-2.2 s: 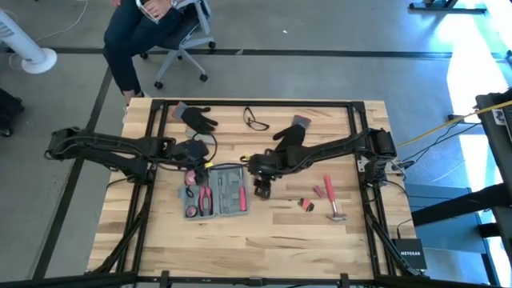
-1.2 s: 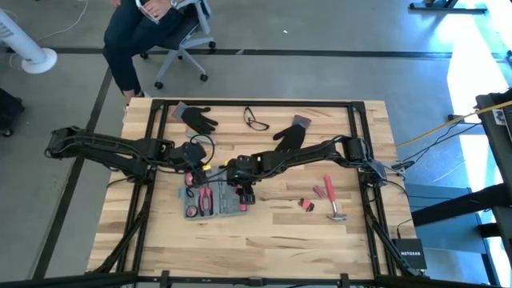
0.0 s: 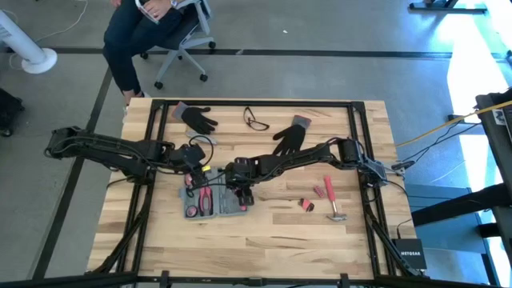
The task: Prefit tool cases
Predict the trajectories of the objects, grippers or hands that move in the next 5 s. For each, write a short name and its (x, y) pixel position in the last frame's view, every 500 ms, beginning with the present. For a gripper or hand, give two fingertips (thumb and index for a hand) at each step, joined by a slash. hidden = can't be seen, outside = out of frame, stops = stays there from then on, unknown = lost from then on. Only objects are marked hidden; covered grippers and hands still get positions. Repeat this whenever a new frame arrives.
robot's left gripper: (206, 169)/(206, 169) (206, 169)/(206, 169) (206, 169)/(206, 169) (206, 169)/(206, 169) (209, 180)/(209, 180) (207, 184)/(207, 184) stops
robot's right gripper: (236, 192)/(235, 180) (236, 193)/(235, 182) (236, 192)/(236, 177) (238, 188)/(236, 173) (247, 182)/(247, 182) (243, 181)/(243, 181) (237, 180)/(237, 180) (243, 180)/(243, 180) (243, 184)/(243, 184) (241, 185)/(241, 185) (238, 182)/(238, 182)

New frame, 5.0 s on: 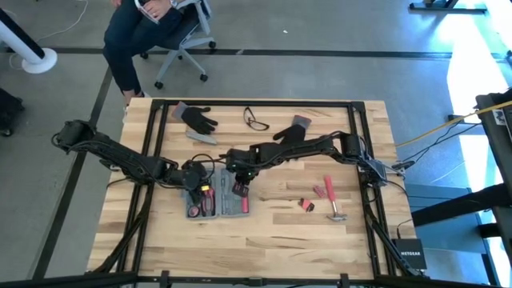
robot's right gripper: (238, 182)/(238, 182) (237, 186)/(237, 186) (238, 184)/(238, 184) (234, 191)/(234, 191) (235, 192)/(235, 192) (235, 189)/(235, 189) (238, 186)/(238, 186) (239, 191)/(239, 191) (237, 185)/(237, 185) (236, 193)/(236, 193) (236, 192)/(236, 192)

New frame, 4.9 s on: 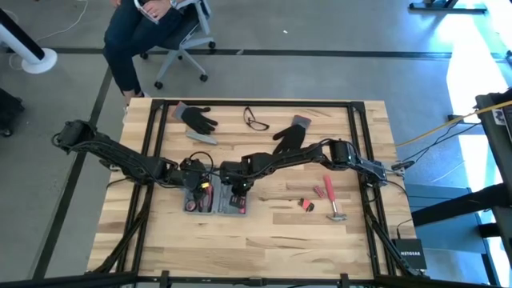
gray tool case: (216, 190) (216, 190) (216, 189) (216, 188) (216, 187) (217, 187) (222, 188) (222, 188) (223, 187) stops
robot's right gripper: (236, 194)/(236, 194) (233, 180)/(233, 180) (234, 185)/(234, 185) (232, 194)/(232, 194) (232, 187)/(232, 187) (232, 185)/(232, 185) (239, 189)/(239, 189) (235, 187)/(235, 187) (240, 192)/(240, 192) (241, 185)/(241, 185) (240, 174)/(240, 174)

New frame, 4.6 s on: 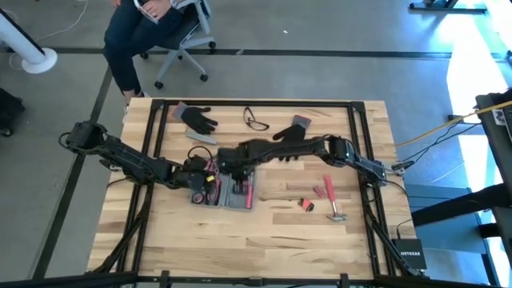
gray tool case: (224, 185) (225, 184) (226, 184) (227, 184) (227, 185) (228, 185) (228, 185) (228, 185) (230, 191) stops
pink bit holder: (245, 185) hidden hidden hidden hidden (248, 186) hidden (248, 186) (252, 189) stops
pink tape measure: (208, 165) (208, 165) (208, 165) (209, 165) (211, 164) (213, 163) (212, 163) (212, 163) (213, 171) stops
person's hand: (144, 6)/(149, 14) outside outside outside outside outside outside outside (158, 23)/(161, 30) stops
robot's right gripper: (237, 178)/(237, 178) (240, 179)/(240, 179) (240, 185)/(240, 185) (251, 188)/(251, 188) (239, 177)/(239, 177) (250, 184)/(250, 184) (249, 191)/(249, 191) (245, 174)/(245, 174) (273, 173)/(273, 173) (300, 192)/(300, 192) (328, 199)/(331, 198)

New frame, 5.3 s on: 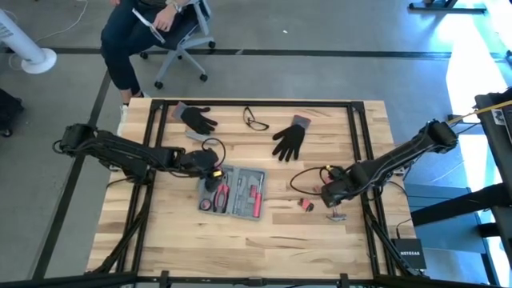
pink-handled hammer: (332, 198) (332, 198) (338, 190) (323, 190) (323, 190) (323, 190) (323, 190) (323, 190) (323, 190) (324, 189) (321, 185)
robot's left gripper: (224, 175)/(224, 175) (224, 169)/(224, 169) (227, 171)/(227, 171) (221, 170)/(221, 170) (221, 169)/(221, 169) (220, 164)/(220, 164) (218, 165)/(218, 165) (218, 164)/(218, 164) stops
robot's right gripper: (336, 200)/(346, 195) (330, 197)/(343, 193) (337, 188)/(339, 186) (316, 177)/(316, 177) (325, 191)/(331, 190) (313, 198)/(325, 204) (316, 181)/(326, 188) (340, 195)/(345, 192) (329, 196)/(336, 191) (332, 200)/(337, 196) (334, 191)/(335, 190)

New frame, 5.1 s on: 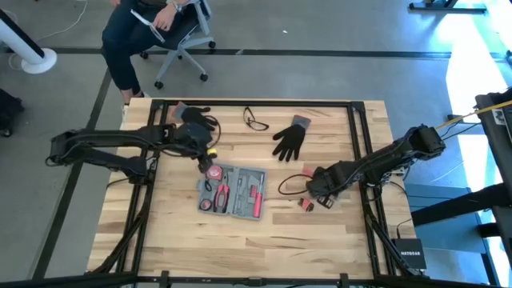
pink-handled hammer: (319, 183) (294, 190) (291, 203) (289, 203) (286, 202) (284, 202) (283, 201) (283, 200) (283, 200) (269, 198) (246, 194)
person's hand: (152, 22)/(154, 29) (152, 22)/(154, 29) (146, 22)/(149, 28) (127, 16)/(132, 23) (109, 11)/(116, 17) (91, 6)/(99, 12) outside outside outside outside outside
robot's left gripper: (217, 157)/(217, 157) (205, 149)/(205, 149) (203, 152)/(203, 152) (203, 152)/(203, 152) (203, 152)/(203, 152) (201, 160)/(201, 160) (200, 161)/(200, 161) (200, 161)/(200, 161) (200, 161)/(200, 161) (205, 151)/(205, 151) (202, 148)/(202, 148)
robot's right gripper: (333, 188)/(333, 187) (306, 182)/(306, 181) (292, 193)/(291, 193) (291, 193)/(285, 188) (280, 196)/(276, 186) (270, 197)/(279, 200) (282, 193)/(292, 198) (280, 192)/(289, 197) (288, 194)/(288, 195) (272, 190)/(272, 190) (243, 180)/(244, 180)

